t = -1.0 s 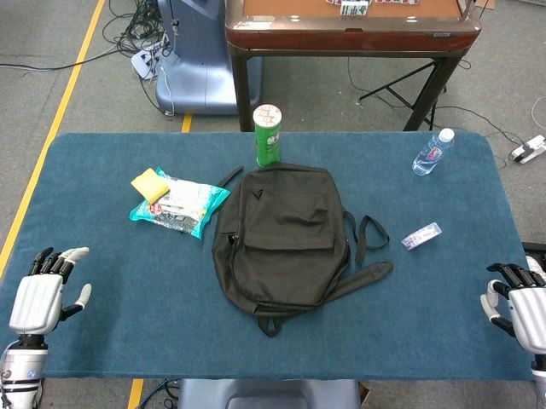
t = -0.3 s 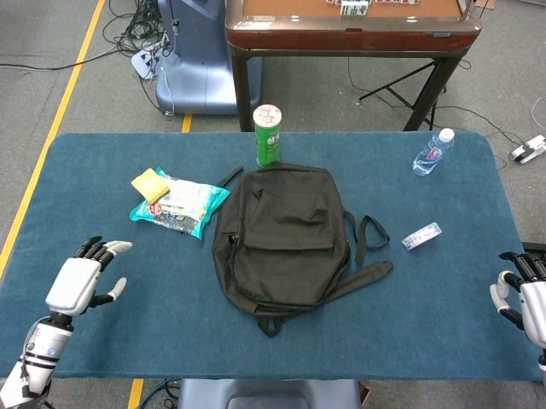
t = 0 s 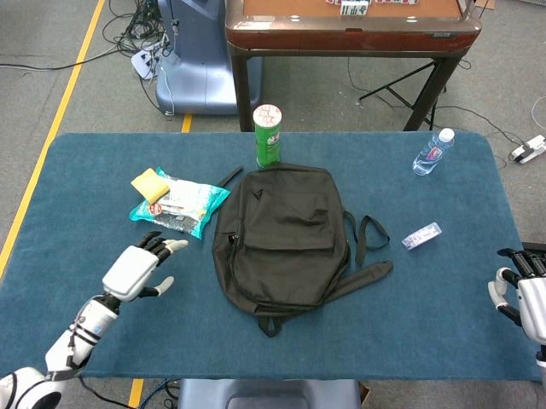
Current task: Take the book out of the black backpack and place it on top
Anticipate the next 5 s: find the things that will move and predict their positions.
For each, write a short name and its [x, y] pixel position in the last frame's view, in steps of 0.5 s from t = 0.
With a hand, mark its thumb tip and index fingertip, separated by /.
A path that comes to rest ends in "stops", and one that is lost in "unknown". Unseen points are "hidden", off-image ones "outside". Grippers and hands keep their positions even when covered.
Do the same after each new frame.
left robot hand: [171, 278]/[187, 243] [220, 287]/[244, 253] [246, 292]/[272, 261] [266, 280]/[279, 248] [276, 256]/[287, 228] [273, 228]/[273, 203] [271, 219]/[268, 194] [271, 223]/[267, 197] [270, 224]/[265, 198] [266, 223]/[261, 197] [263, 223]/[258, 198]
right robot hand: [491, 283]/[499, 278] [494, 281]/[502, 276] [501, 284]/[509, 279] [504, 286]/[514, 284] [458, 293]/[466, 288] [386, 293]/[386, 282] [339, 283]/[336, 267] [325, 277]/[313, 259] [322, 282]/[310, 265] [307, 279]/[296, 258] [301, 277]/[291, 256]

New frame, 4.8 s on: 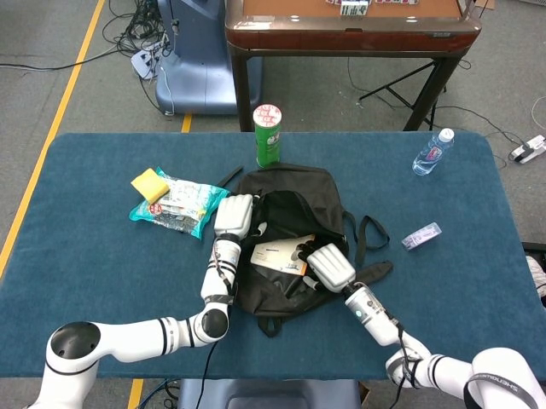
white book with yellow spine: [285, 249] [284, 248] [283, 247] [282, 245] [282, 244] [281, 244] [279, 246] [301, 259] [340, 242] [345, 232] [319, 223]
left robot hand: [264, 223]/[259, 198] [262, 223]/[257, 198] [260, 222]/[255, 197] [257, 221]/[252, 196] [258, 221]/[252, 198] [253, 219]/[248, 196] [248, 218]/[242, 195] [244, 230]/[239, 206] [236, 265]/[243, 231] [203, 265]/[211, 222] [172, 256]/[176, 214]
right robot hand: [304, 278]/[293, 256] [298, 276]/[288, 254] [293, 273]/[283, 251] [293, 272]/[284, 250] [294, 269]/[286, 249] [292, 264]/[289, 247] [289, 260]/[286, 246] [322, 254]/[318, 244] [367, 241]/[361, 231] [369, 230]/[363, 220] [336, 216]/[330, 207]

